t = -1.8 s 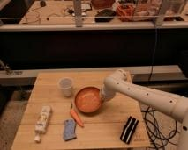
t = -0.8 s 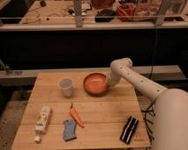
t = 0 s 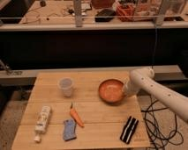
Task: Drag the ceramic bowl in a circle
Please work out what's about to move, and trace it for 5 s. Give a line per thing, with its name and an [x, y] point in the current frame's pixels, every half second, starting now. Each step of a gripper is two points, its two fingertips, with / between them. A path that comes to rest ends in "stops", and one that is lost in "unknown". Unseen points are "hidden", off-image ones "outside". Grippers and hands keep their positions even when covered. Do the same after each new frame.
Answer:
orange ceramic bowl: [111, 91] [101, 99] [95, 100] [97, 94] [99, 87] [103, 90] [105, 100] [91, 106] [84, 98] [97, 91] [106, 87]
robot's right gripper: [125, 98]/[124, 98] [115, 106]/[114, 106] [104, 102]/[103, 102] [102, 92]/[101, 92] [112, 87]/[111, 86] [122, 93]/[121, 93] [119, 106]/[118, 106] [104, 106]/[103, 106] [99, 95]/[98, 94] [107, 87]/[106, 87] [125, 90]/[124, 90]

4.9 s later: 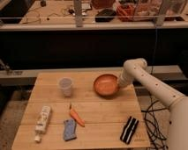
orange ceramic bowl: [106, 85] [103, 93] [100, 100] [92, 101] [92, 93] [101, 88] [107, 92] [100, 99] [88, 95] [90, 86] [104, 83]
robot's right gripper: [122, 89]/[121, 88] [130, 96]/[128, 95] [118, 104]/[117, 104] [104, 103]/[103, 102] [106, 92]/[105, 92] [117, 89]/[116, 89] [123, 98]/[122, 98] [115, 104]/[114, 103] [100, 96]/[99, 96] [104, 86]/[103, 86] [121, 87]/[120, 86]

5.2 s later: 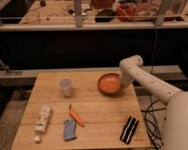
orange ceramic bowl: [110, 84] [112, 90] [100, 96] [92, 92] [95, 86] [104, 84] [110, 93] [102, 100] [100, 97] [101, 92] [103, 89]
robot's right gripper: [127, 90]/[126, 89] [127, 97]/[126, 96] [110, 103]/[109, 102] [104, 94]/[103, 94] [110, 84]/[109, 83] [119, 86]/[118, 86] [126, 100]/[125, 99] [115, 103]/[113, 103] [101, 103]/[100, 103] [107, 92]/[106, 92] [118, 91]/[117, 91]

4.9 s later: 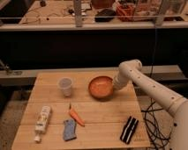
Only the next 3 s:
orange ceramic bowl: [101, 88] [108, 94] [107, 105] [95, 101] [91, 95] [103, 88] [114, 86]
robot's right gripper: [117, 90]/[116, 90] [123, 101]/[122, 100] [121, 110]/[120, 109] [104, 105]/[103, 104] [106, 95]/[105, 94] [121, 91]/[120, 90] [136, 96]/[135, 95]

